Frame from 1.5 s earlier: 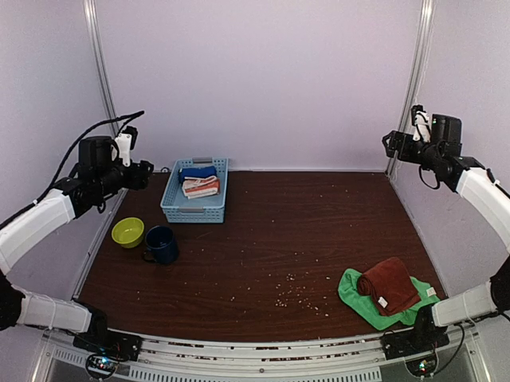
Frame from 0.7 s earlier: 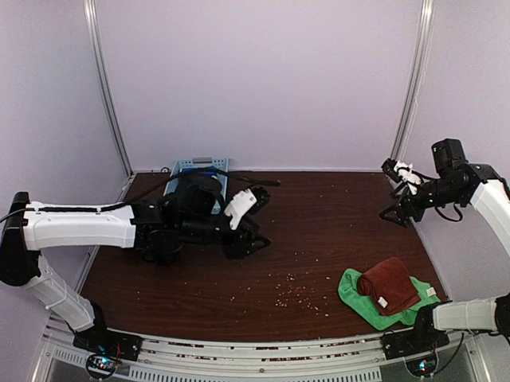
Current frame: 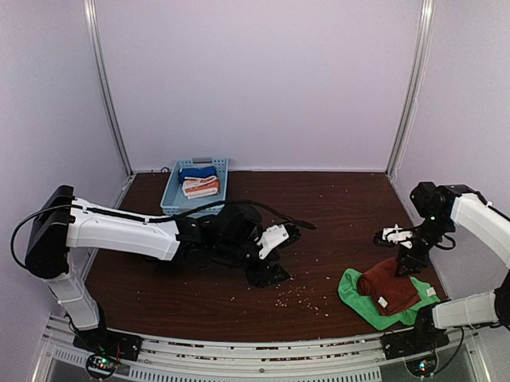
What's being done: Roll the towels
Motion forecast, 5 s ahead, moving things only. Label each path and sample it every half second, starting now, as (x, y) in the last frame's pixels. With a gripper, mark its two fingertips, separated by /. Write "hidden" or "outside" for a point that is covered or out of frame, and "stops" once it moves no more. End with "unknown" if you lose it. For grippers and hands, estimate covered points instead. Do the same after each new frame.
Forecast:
rust-red towel: (388, 286) (388, 276) (388, 266) (364, 229) (335, 194) (299, 136) (277, 215) (276, 218) (275, 218) (286, 211) (294, 219)
robot's left gripper: (280, 259)/(288, 277) (277, 257)/(286, 276) (274, 256)/(284, 274) (266, 234)/(282, 254) (246, 214)/(265, 232) (219, 205)/(240, 221) (210, 221)/(224, 231) (207, 234)/(218, 239) (205, 237)/(217, 243) (201, 233)/(213, 238) (198, 244)/(211, 250)
robot's right gripper: (396, 275)/(398, 261) (395, 269)/(397, 263) (392, 219)/(393, 218) (372, 149)/(372, 149) (315, 101)/(315, 101) (341, 70)/(341, 70) (367, 202)/(374, 196) (336, 231)/(342, 223) (333, 224)/(336, 220) (351, 184)/(352, 183) (368, 190)/(369, 190)

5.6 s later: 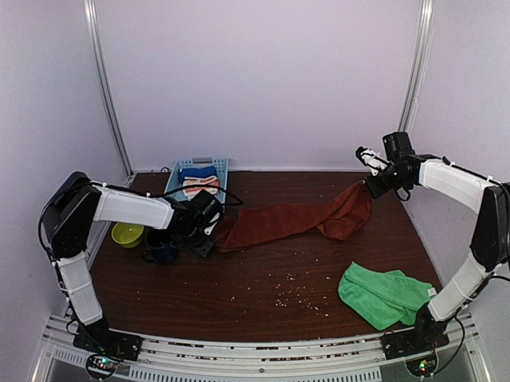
rust-red towel: (296, 218) (285, 205) (273, 195) (278, 237) (282, 256) (282, 257) (283, 256) (283, 258) (280, 263) stops
green towel: (385, 296) (385, 296) (385, 296) (385, 296) (385, 296) (385, 296) (392, 295) (406, 291) (411, 287) stops
robot's left gripper: (203, 245)/(205, 247) (186, 189)/(187, 189) (135, 144)/(135, 144) (173, 179)/(173, 179) (190, 189)/(202, 194) (190, 241)/(193, 242) (200, 265)/(201, 265) (201, 282)/(201, 282) (187, 291)/(188, 291) (188, 239)/(203, 243) (180, 243)/(194, 247)
robot's right gripper: (367, 186)/(368, 185) (381, 154)/(381, 154) (423, 129)/(424, 128) (400, 188)/(400, 188) (374, 190)/(383, 186) (362, 253)/(363, 247) (364, 308)/(363, 305) (389, 294)/(389, 292) (396, 270)/(396, 261) (367, 214)/(372, 207) (356, 218)/(362, 212)

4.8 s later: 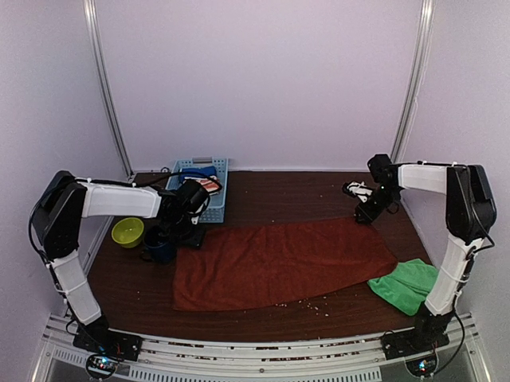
rust-red towel: (280, 263) (280, 263) (280, 263) (280, 263) (281, 261) (281, 261) (281, 261) (281, 261) (281, 261) (281, 258) (273, 254)
dark blue mug: (159, 244) (144, 242) stops
robot's left gripper: (186, 240)/(201, 245) (164, 242)/(178, 246) (178, 224)/(191, 227) (181, 238)/(193, 240) (176, 240)/(189, 242) (178, 226)/(192, 228) (181, 230)/(196, 231) (176, 230)/(192, 231) (181, 233)/(187, 233) (180, 224)/(180, 224) (170, 212)/(170, 212)
robot's right gripper: (357, 221)/(363, 216) (356, 215)/(362, 210) (355, 206)/(362, 202) (352, 223)/(359, 219) (351, 216)/(358, 212) (355, 200)/(362, 197) (359, 207)/(368, 204) (356, 208)/(364, 207) (352, 212)/(361, 210) (359, 201)/(363, 200) (359, 195)/(362, 194)

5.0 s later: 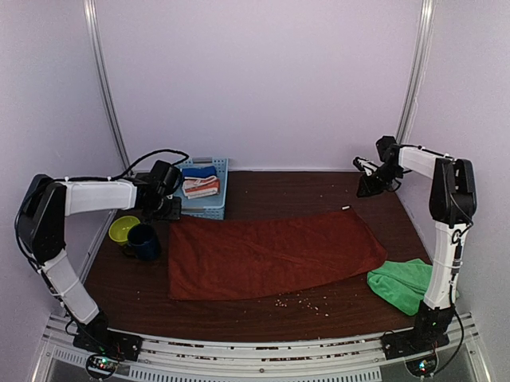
green towel: (409, 286) (409, 286) (409, 286) (409, 286) (409, 287) (410, 292) (412, 301) stops
robot's left gripper: (170, 212)/(170, 212) (168, 217)/(173, 217) (181, 212)/(191, 214) (210, 251)/(219, 255) (207, 259)/(217, 263) (204, 258)/(213, 262) (203, 258)/(212, 262) (193, 274)/(199, 277) (186, 290)/(189, 291) (176, 241)/(192, 244) (170, 234)/(186, 236)
robot's right gripper: (358, 195)/(362, 194) (347, 211)/(348, 211) (354, 201)/(355, 201) (365, 199)/(373, 197) (393, 249)/(399, 245) (402, 278)/(406, 273) (409, 272)/(412, 264) (365, 250)/(369, 245) (386, 258)/(391, 254) (380, 210)/(386, 205) (343, 216)/(351, 208)

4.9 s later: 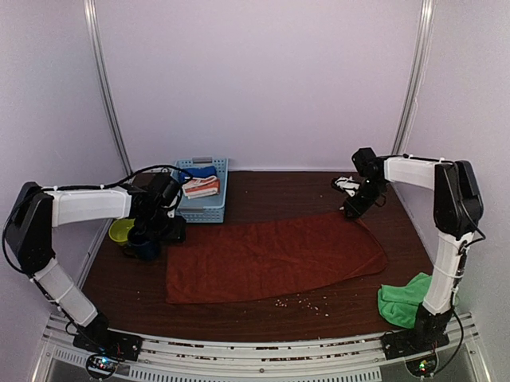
rust-red towel: (273, 257) (273, 257) (273, 257) (273, 257) (273, 257) (273, 256) (273, 256) (273, 256) (273, 252) (273, 245) (271, 248)
robot's left gripper: (168, 236)/(185, 238) (167, 231)/(184, 232) (167, 231)/(183, 233) (167, 230)/(183, 231) (166, 227)/(183, 229) (162, 224)/(181, 225) (167, 225)/(183, 225) (169, 226)/(182, 226) (177, 229)/(178, 229) (171, 206)/(171, 206) (166, 216)/(166, 216)
robot's right gripper: (348, 216)/(356, 209) (350, 211)/(359, 204) (345, 203)/(355, 197) (349, 210)/(355, 205) (354, 209)/(354, 208) (357, 206)/(357, 206) (355, 205)/(355, 205) (354, 205)/(355, 205) (354, 205)/(354, 205) (362, 192)/(362, 192) (365, 198)/(365, 198)

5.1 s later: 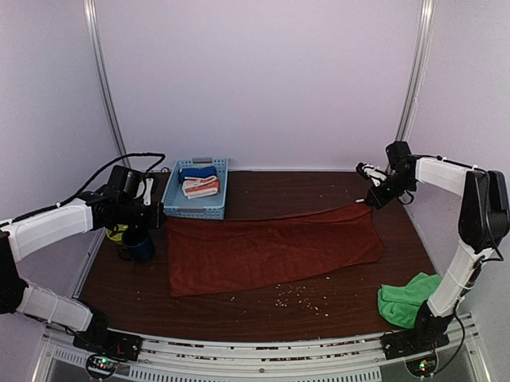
rust-red towel: (271, 250) (271, 258) (272, 261) (273, 263) (275, 260) (277, 245) (277, 249) (277, 259) stops
robot's left gripper: (165, 218)/(165, 218) (164, 232)/(164, 232) (164, 253)/(164, 253) (163, 265)/(163, 265) (166, 267)/(166, 268) (172, 210)/(172, 210) (173, 219)/(173, 219) (171, 243)/(172, 243) (174, 260)/(174, 260) (173, 266)/(173, 266) (173, 268)/(173, 268)
robot's right gripper: (367, 202)/(368, 202) (377, 212)/(378, 212) (383, 226)/(383, 226) (385, 237)/(385, 236) (383, 240)/(384, 240) (375, 193)/(375, 193) (377, 208)/(377, 208) (387, 229)/(387, 229) (390, 245)/(390, 245) (390, 248)/(390, 248) (392, 251)/(392, 250)

